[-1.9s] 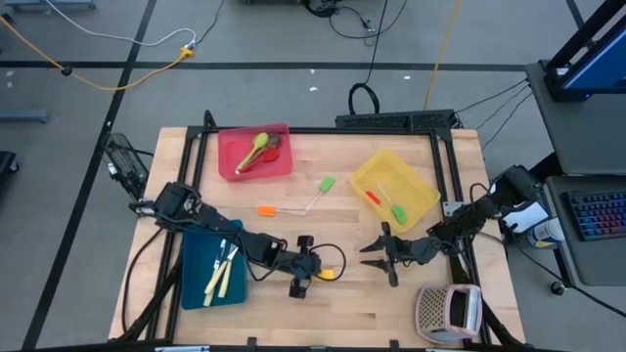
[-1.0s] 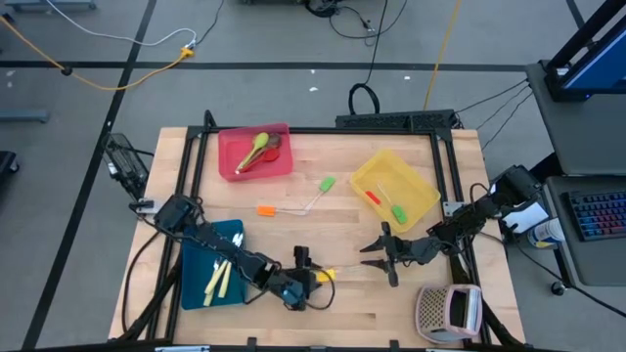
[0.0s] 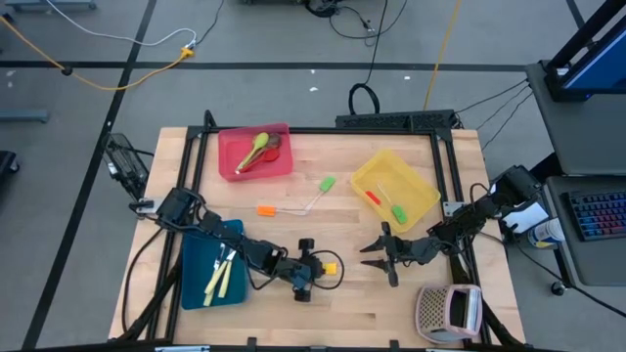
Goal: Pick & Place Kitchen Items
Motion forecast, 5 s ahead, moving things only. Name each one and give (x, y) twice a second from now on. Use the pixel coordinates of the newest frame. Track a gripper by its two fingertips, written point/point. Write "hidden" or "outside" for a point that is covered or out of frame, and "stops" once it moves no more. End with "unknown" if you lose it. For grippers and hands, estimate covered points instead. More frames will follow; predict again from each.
yellow silicone brush: (343, 267) (345, 265) (346, 263) (347, 262) (346, 264) (348, 263) (351, 261) (352, 260) (352, 257) (353, 245) (353, 233)
robot's left gripper: (318, 268)/(318, 269) (322, 268)/(322, 268) (329, 261)/(329, 262) (328, 264)/(328, 264) (328, 263)/(329, 263) (331, 265)/(331, 265) (332, 264)/(332, 264) (334, 261)/(334, 261) (338, 259)/(338, 259) (341, 255)/(341, 255) (336, 247)/(336, 248)
robot's right gripper: (360, 263)/(359, 253) (360, 263)/(359, 253) (356, 269)/(354, 259) (355, 261)/(354, 252) (355, 262)/(354, 252) (356, 264)/(354, 255) (355, 262)/(354, 256) (355, 260)/(355, 259) (354, 259)/(354, 259) (352, 260)/(352, 259) (351, 249)/(351, 248)

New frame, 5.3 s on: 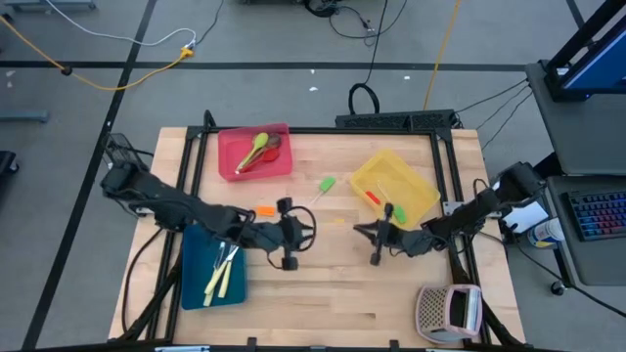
yellow silicone brush: (353, 226) (385, 198) stops
orange silicone brush: (282, 211) (282, 211) (282, 211) (282, 211) (282, 211) (282, 211) (282, 211) (286, 214) (308, 226) (331, 238) (339, 242)
robot's left gripper: (317, 230)/(318, 235) (284, 208)/(287, 220) (282, 207)/(285, 218) (282, 210)/(284, 222) (269, 205)/(270, 217) (267, 205)/(267, 216) (270, 208)/(269, 214) (275, 214)/(275, 216) (308, 232)/(308, 234) (330, 242)/(330, 244) (331, 246)/(331, 248)
robot's right gripper: (353, 228)/(353, 227) (381, 190)/(381, 190) (394, 192)/(395, 191) (378, 187)/(382, 183) (367, 226)/(367, 219) (370, 252)/(367, 241) (370, 263)/(366, 253) (366, 251)/(364, 241) (363, 235)/(363, 225) (350, 242)/(349, 234) (345, 241)/(344, 234)

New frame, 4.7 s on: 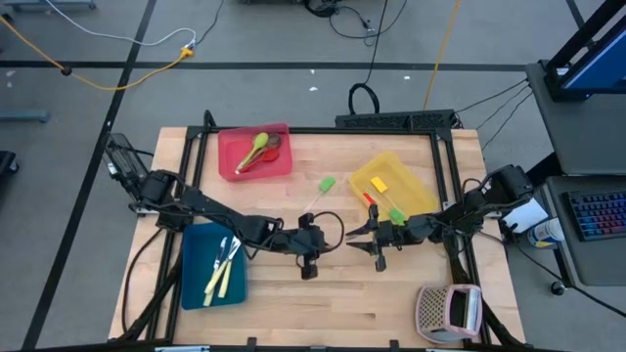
orange silicone brush: (339, 242) (339, 242) (339, 242) (339, 242) (340, 242) (340, 242) (340, 242) (345, 230) (381, 204) (390, 202) (392, 206)
robot's left gripper: (331, 246)/(331, 248) (331, 246)/(331, 248) (329, 244)/(329, 248) (326, 247)/(326, 251) (317, 244)/(318, 251) (323, 243)/(323, 243) (328, 241)/(328, 241) (327, 241)/(328, 246) (325, 238)/(326, 245) (325, 229)/(327, 236) (326, 224)/(328, 231)
robot's right gripper: (346, 242)/(345, 235) (345, 239)/(344, 233) (341, 240)/(340, 240) (340, 240)/(340, 239) (340, 239)/(340, 239) (340, 239)/(340, 239) (340, 239)/(340, 239) (339, 229)/(339, 228) (372, 194)/(373, 194) (387, 187)/(388, 185) (383, 192)/(389, 185)

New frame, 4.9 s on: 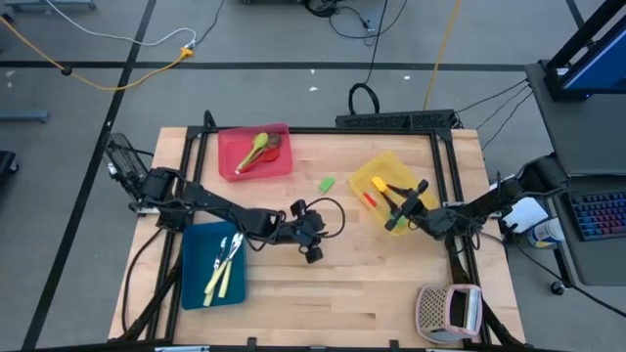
robot's left gripper: (326, 224)/(328, 231) (326, 224)/(328, 231) (324, 208)/(327, 214) (318, 199)/(323, 204) (326, 181)/(331, 186) (326, 184)/(330, 188) (325, 187)/(327, 189) (329, 189)/(330, 189) (328, 183)/(333, 190) (321, 179)/(327, 186) (325, 184)/(326, 185)
robot's right gripper: (384, 191)/(389, 185) (380, 202)/(388, 191) (377, 213)/(382, 201) stops

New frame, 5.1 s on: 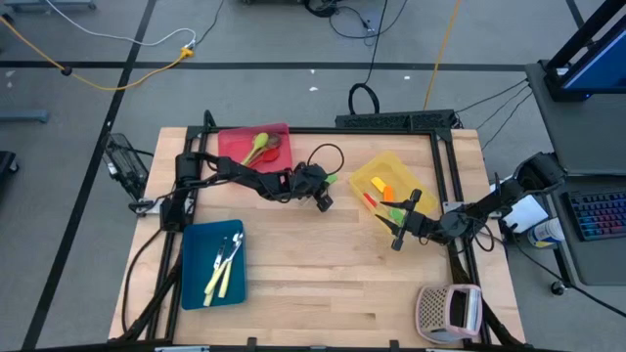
robot's left gripper: (326, 184)/(326, 184) (331, 176)/(335, 184) (325, 174)/(332, 184) (326, 181)/(327, 182) (330, 177)/(332, 180) (326, 171)/(331, 182) (328, 185)/(328, 186) (329, 189)/(330, 191) (328, 178)/(331, 188) (319, 170)/(324, 180) (319, 171)/(324, 182)

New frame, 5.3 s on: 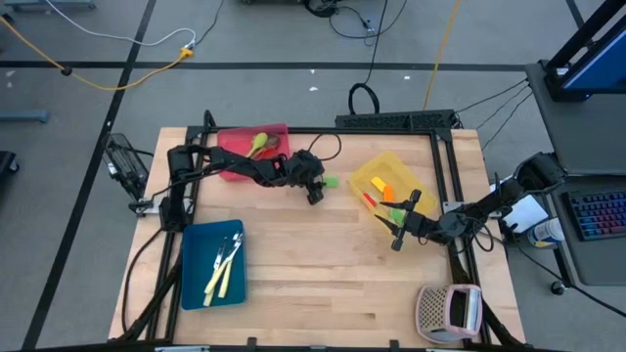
robot's left gripper: (321, 173)/(325, 183) (324, 176)/(326, 187) (323, 179)/(325, 189) (325, 185)/(325, 187) (325, 186)/(325, 187) (314, 184)/(316, 193) (314, 201)/(314, 202) (308, 225)/(308, 225) (291, 215)/(291, 215) (274, 216)/(274, 217) (274, 223)/(274, 224)
robot's right gripper: (376, 214)/(380, 203) (375, 215)/(380, 204) (375, 215)/(380, 204) (375, 215)/(380, 204) (375, 215)/(380, 204) (370, 225)/(372, 214) (334, 212)/(338, 201) (330, 207)/(332, 196) (325, 194)/(325, 179) stops

